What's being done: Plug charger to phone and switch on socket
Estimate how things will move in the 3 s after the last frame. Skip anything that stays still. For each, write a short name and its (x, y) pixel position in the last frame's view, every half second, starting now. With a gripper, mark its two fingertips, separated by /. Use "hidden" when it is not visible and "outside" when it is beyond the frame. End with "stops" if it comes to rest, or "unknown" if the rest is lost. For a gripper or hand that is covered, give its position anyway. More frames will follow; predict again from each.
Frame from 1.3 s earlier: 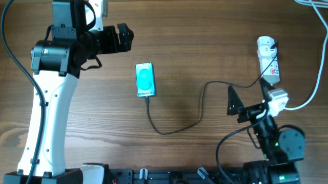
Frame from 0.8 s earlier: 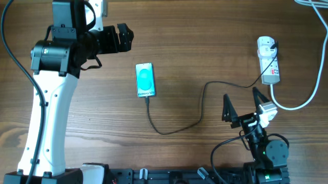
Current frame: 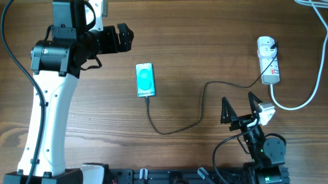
robot's left gripper: (106, 37)/(133, 34) (101, 36)/(129, 35) (93, 71)/(121, 75) (95, 93)/(122, 96) (95, 96)/(122, 99) stops

